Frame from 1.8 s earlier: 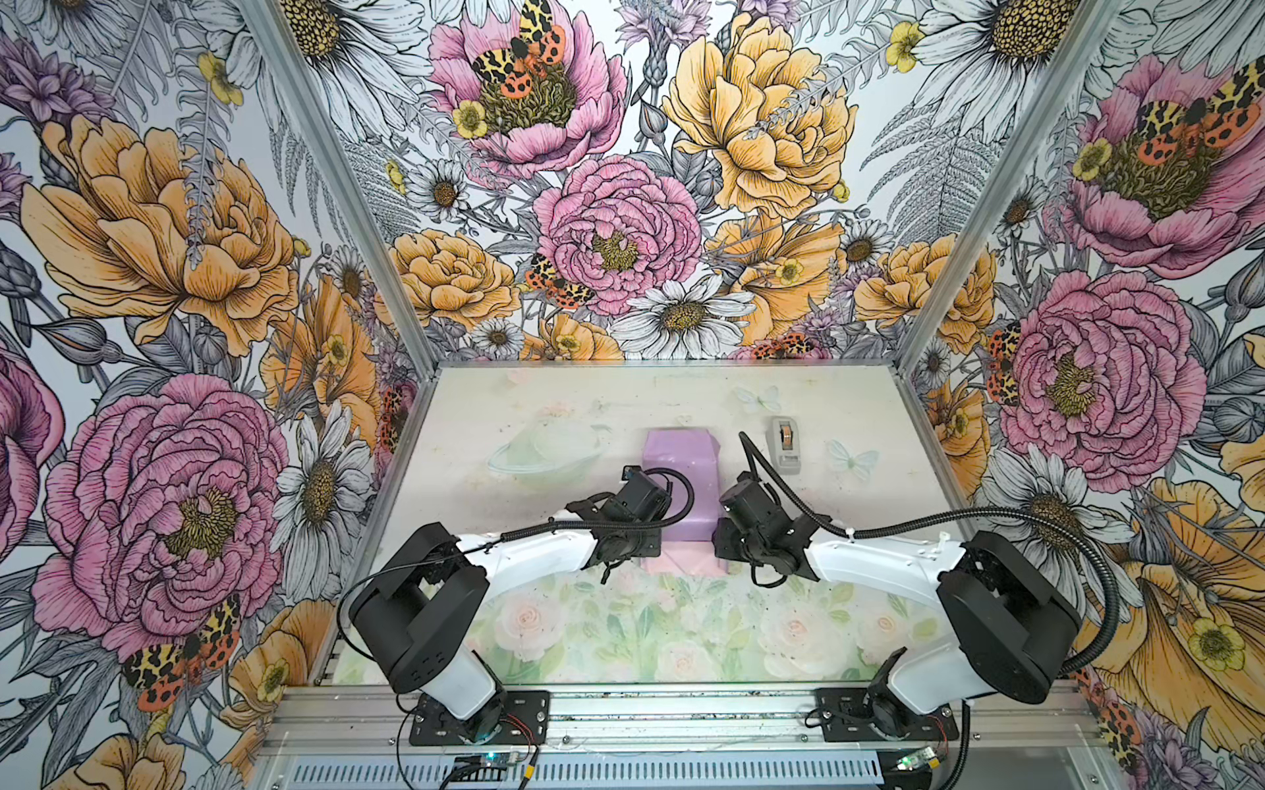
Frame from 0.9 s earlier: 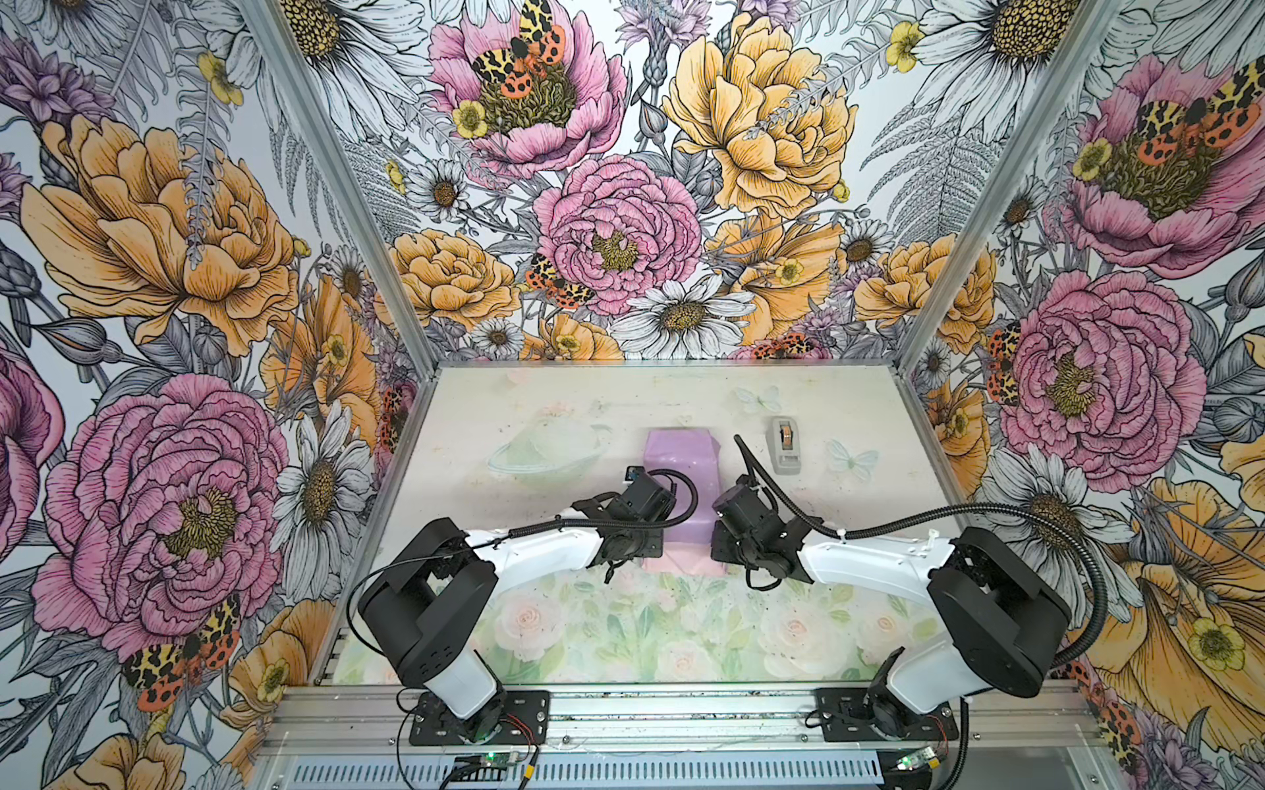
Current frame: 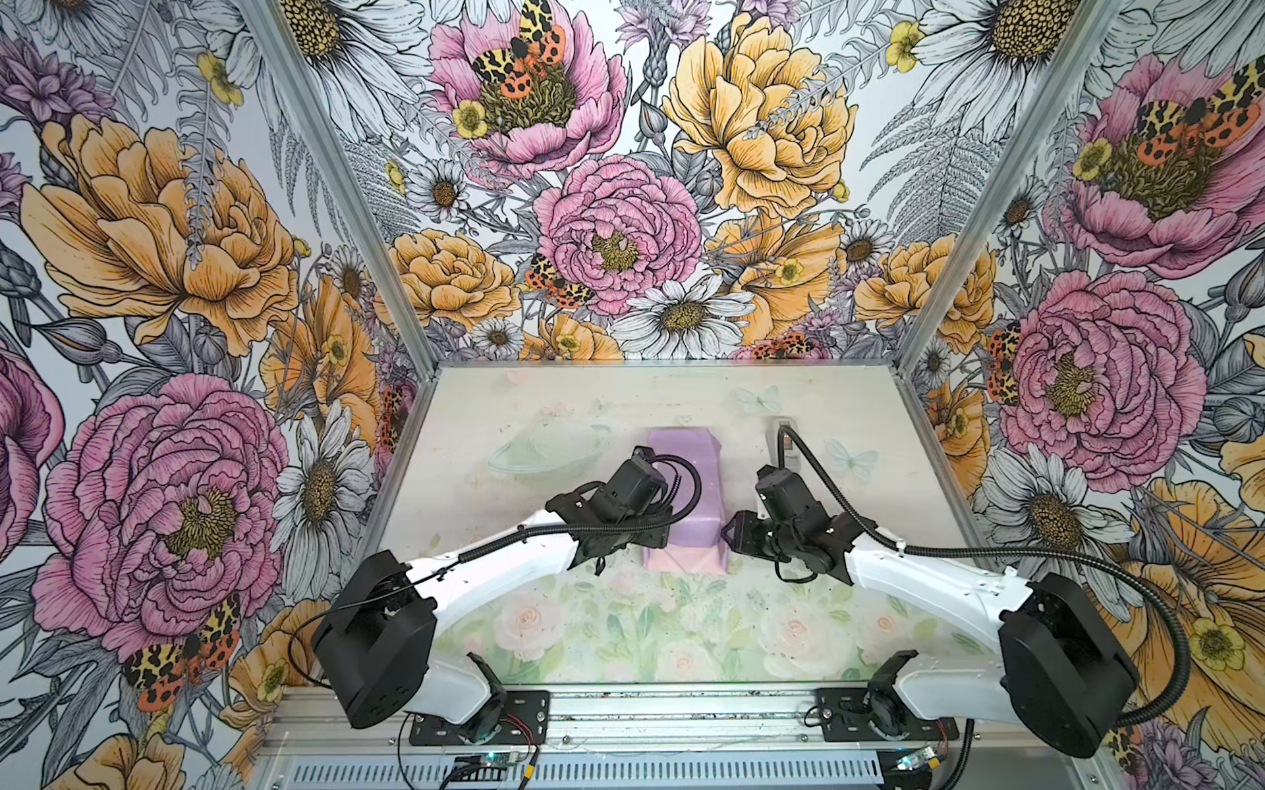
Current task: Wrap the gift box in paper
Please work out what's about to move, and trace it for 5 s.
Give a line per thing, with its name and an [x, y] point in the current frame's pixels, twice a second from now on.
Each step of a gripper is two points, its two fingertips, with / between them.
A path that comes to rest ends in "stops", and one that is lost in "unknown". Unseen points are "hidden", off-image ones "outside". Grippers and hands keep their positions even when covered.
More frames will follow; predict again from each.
robot's left gripper: [634, 513]/[668, 521] [674, 488]/[697, 522] [680, 497]/[695, 531] [680, 497]/[691, 527] [679, 495]/[690, 523] [681, 494]/[695, 524] [676, 483]/[698, 510] [685, 559]/[689, 565] [689, 508]/[709, 539] [668, 489]/[683, 523] [672, 486]/[683, 512]
robot's right gripper: [722, 533]/[740, 538] [750, 529]/[768, 537] [745, 530]/[762, 538] [725, 525]/[740, 532] [714, 531]/[725, 536] [708, 531]/[717, 535] [720, 530]/[736, 537] [740, 540]/[754, 547] [733, 540]/[747, 547] [728, 538]/[740, 544] [723, 535]/[736, 541]

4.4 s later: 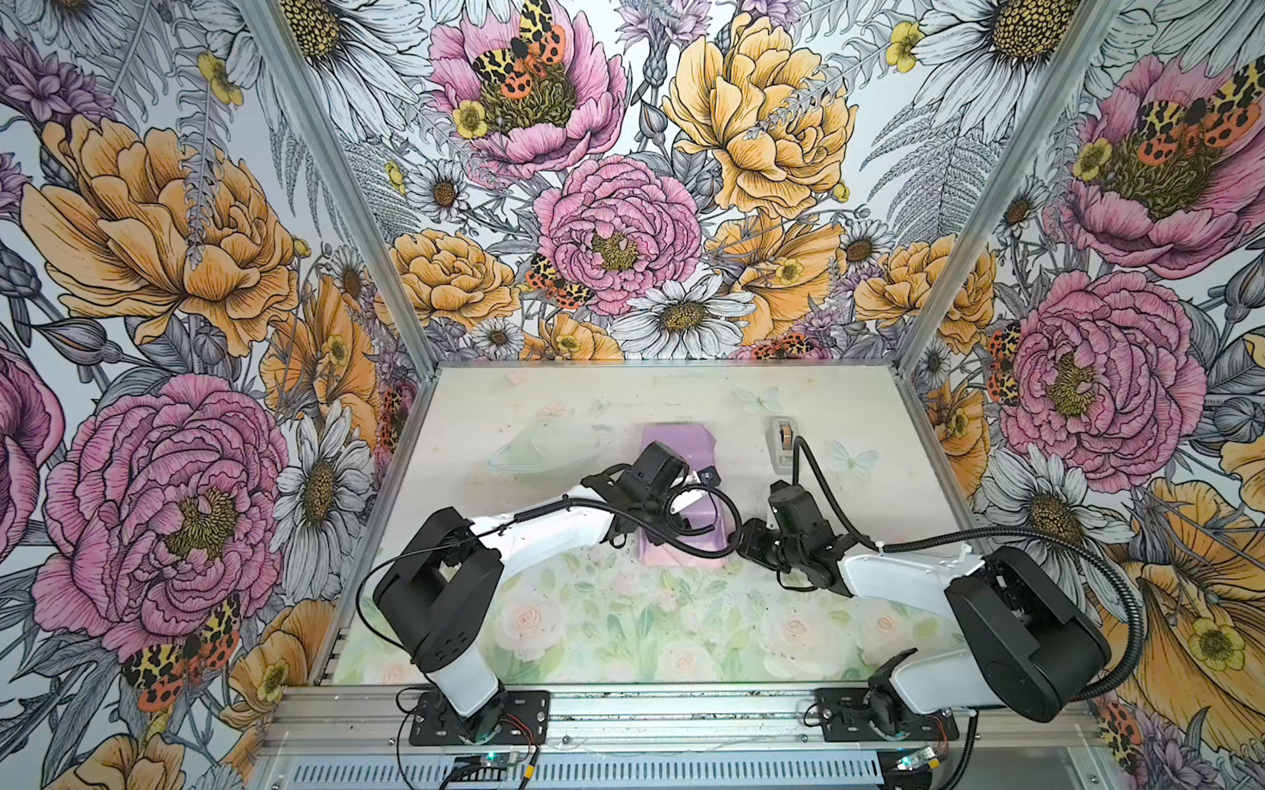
robot's right gripper: [729, 539]/[741, 544] [724, 536]/[737, 542] [717, 528]/[729, 533] [713, 522]/[734, 528] [717, 522]/[734, 526] [718, 518]/[719, 518] [703, 512]/[706, 512] [689, 510]/[700, 513] [712, 508]/[728, 514] [738, 519]/[748, 524] [709, 515]/[716, 518]

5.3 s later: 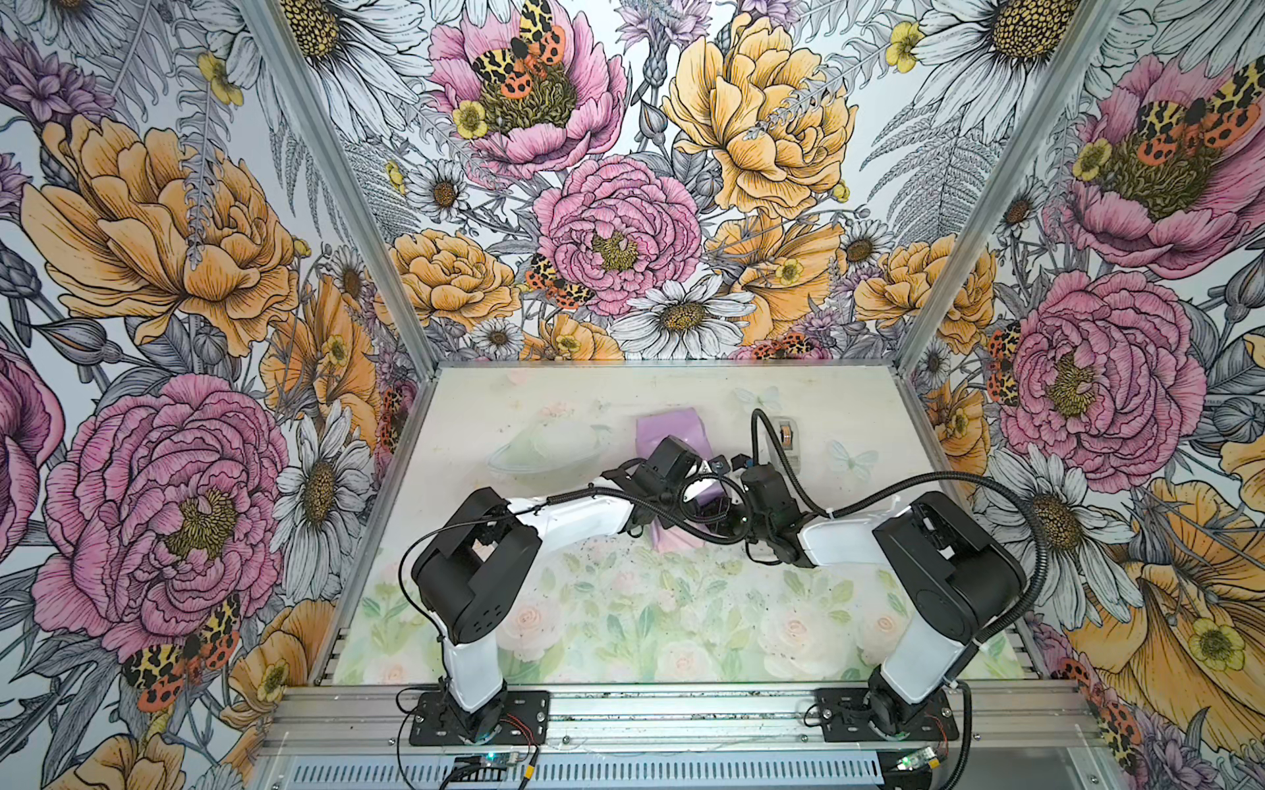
robot's left gripper: [680, 481]/[691, 503] [680, 480]/[691, 502] [680, 481]/[691, 502] [680, 481]/[691, 502] [681, 480]/[691, 501] [680, 476]/[697, 503] [602, 433]/[639, 437] [614, 473]/[643, 464] [646, 469]/[674, 463] [634, 459]/[661, 455] [617, 519]/[624, 518]
robot's right gripper: [697, 512]/[703, 513] [691, 509]/[698, 511] [705, 511]/[715, 513] [714, 510]/[717, 511] [703, 506]/[705, 507] [706, 496]/[715, 498] [717, 440]/[739, 443] [697, 464]/[718, 466] [707, 478]/[724, 483] [718, 478]/[740, 486] [713, 477]/[729, 482]

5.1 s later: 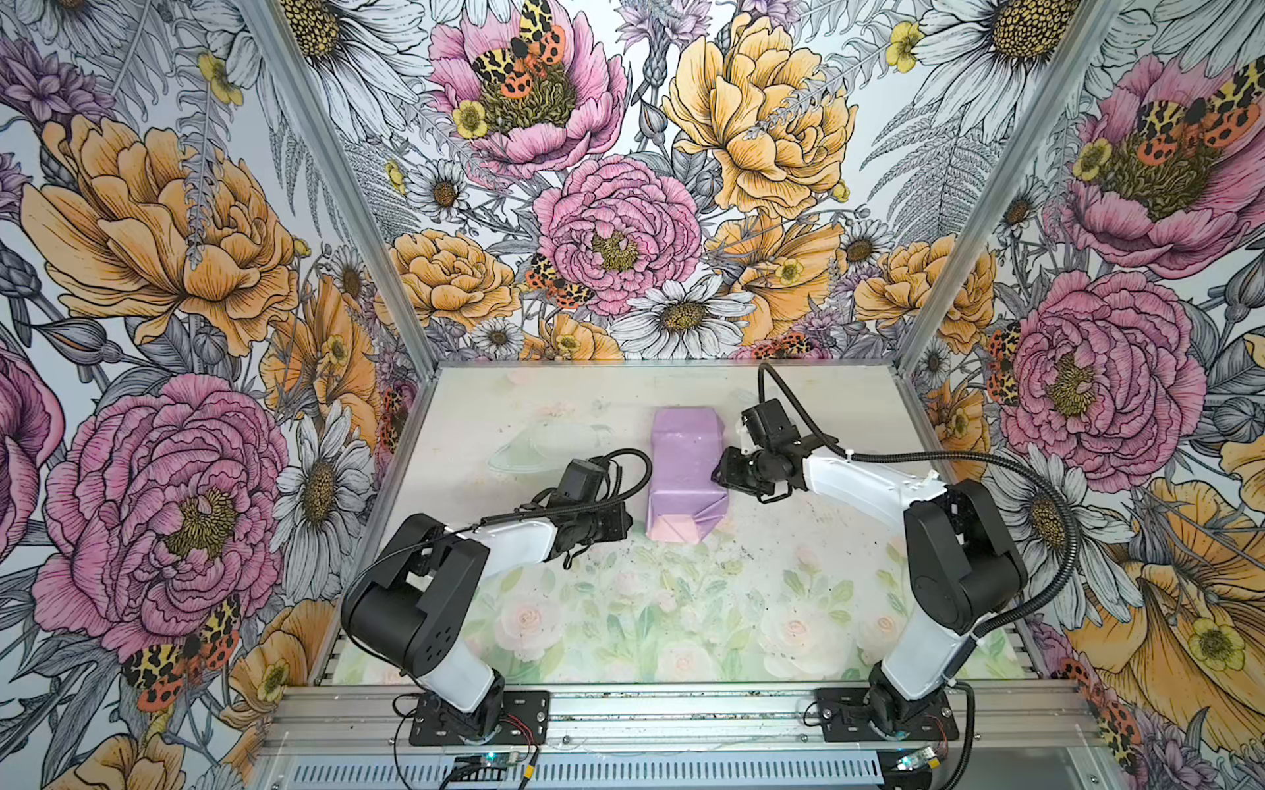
robot's left gripper: [626, 522]/[631, 522] [654, 518]/[656, 518] [671, 511]/[675, 511] [677, 514]/[682, 514] [663, 487]/[682, 490] [628, 495]/[647, 494] [621, 486]/[648, 491] [620, 482]/[650, 492] [651, 460]/[672, 497] [664, 468]/[668, 513] [661, 464]/[663, 505]
robot's right gripper: [713, 477]/[729, 482] [713, 477]/[728, 482] [712, 477]/[728, 481] [707, 478]/[727, 483] [719, 474]/[742, 481] [744, 520]/[762, 527] [715, 517]/[725, 520] [699, 512]/[706, 513] [694, 513]/[699, 514] [694, 514]/[704, 516] [701, 521]/[712, 523]

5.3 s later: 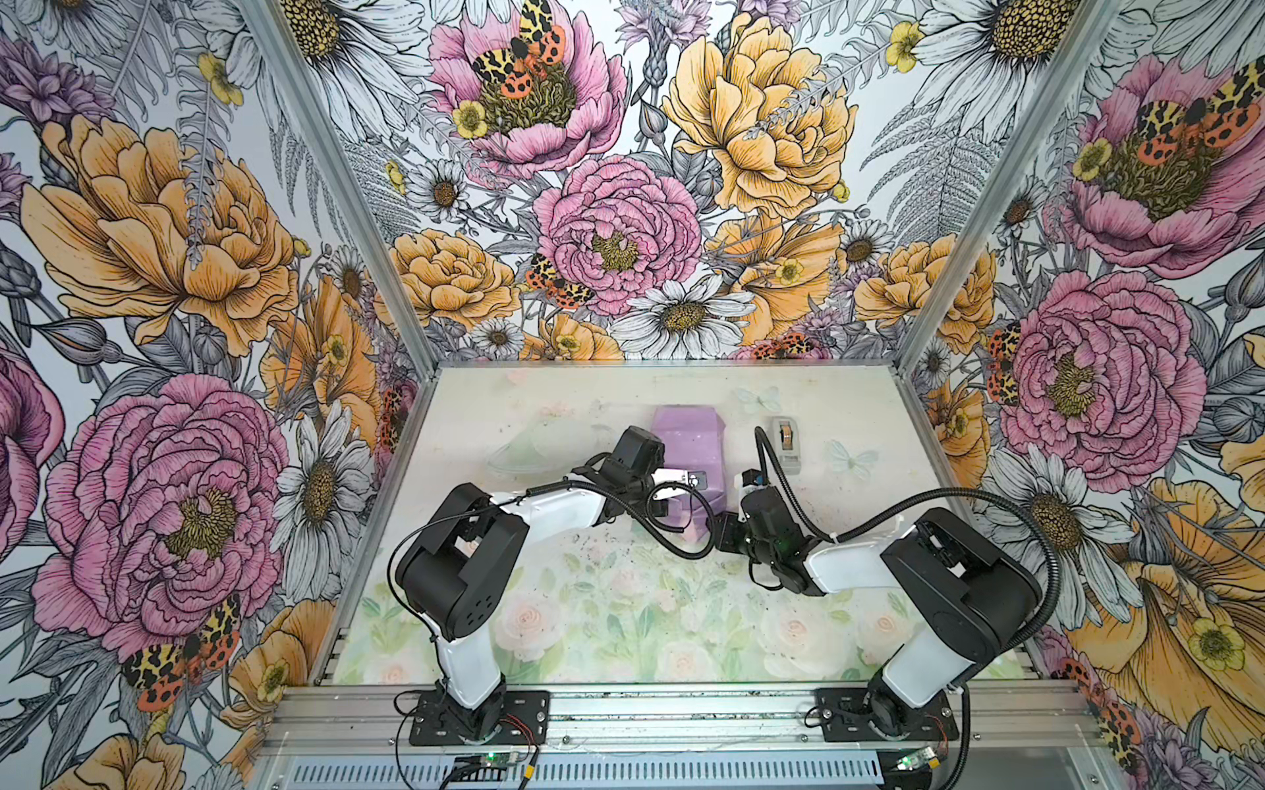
robot's left gripper: [663, 463]/[666, 499] [665, 466]/[669, 494] [666, 466]/[670, 492] [666, 466]/[670, 492] [666, 466]/[670, 492] [666, 467]/[670, 492] [666, 466]/[671, 492] [662, 457]/[674, 486] [638, 485]/[650, 493] [629, 510]/[637, 512] [649, 510]/[654, 512]
robot's right gripper: [708, 521]/[718, 523] [703, 514]/[710, 515] [696, 508]/[703, 509] [697, 507]/[701, 507] stops

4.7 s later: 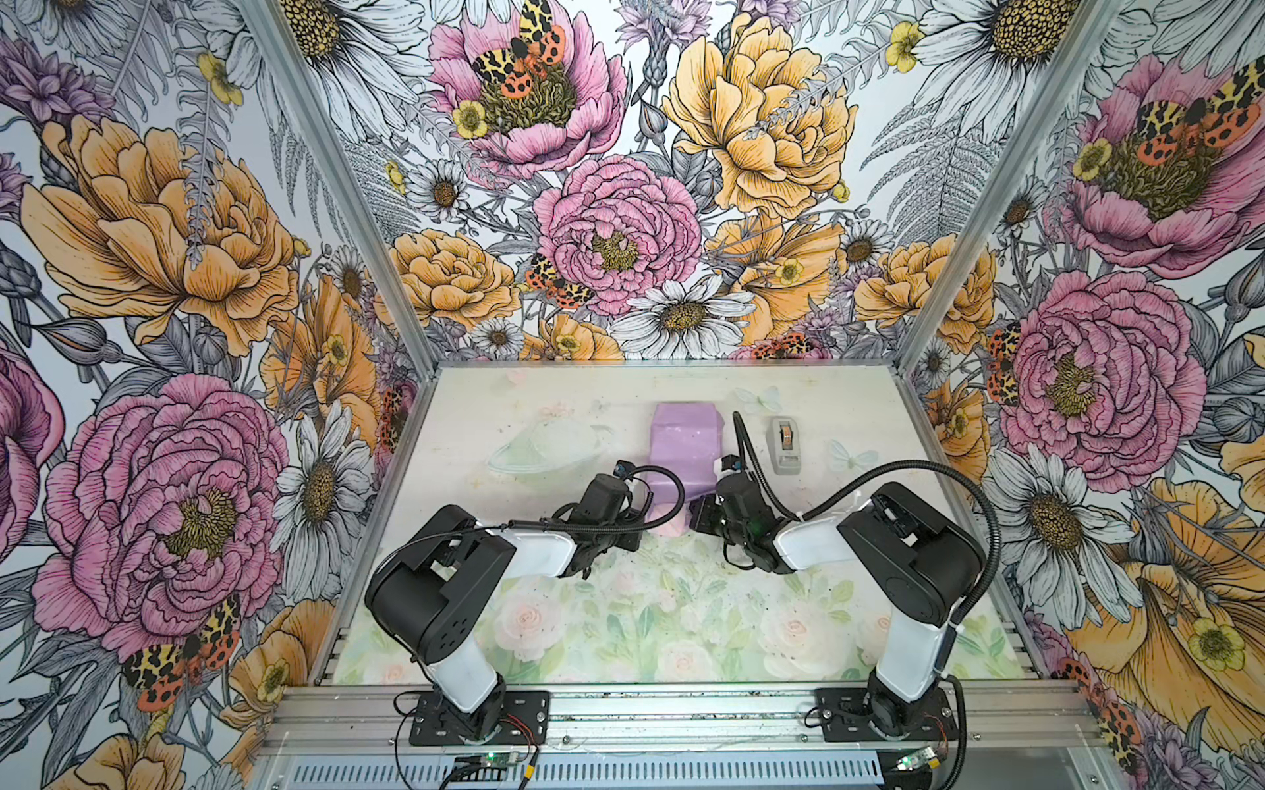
robot's left gripper: [634, 516]/[639, 518] [655, 507]/[660, 509] [663, 503]/[667, 505] [668, 510]/[672, 511] [668, 515]/[672, 516] [662, 508]/[666, 509] [676, 523]/[679, 524] [665, 512]/[668, 513] [673, 503]/[676, 504] [667, 499]/[670, 500] [676, 502]/[680, 503]

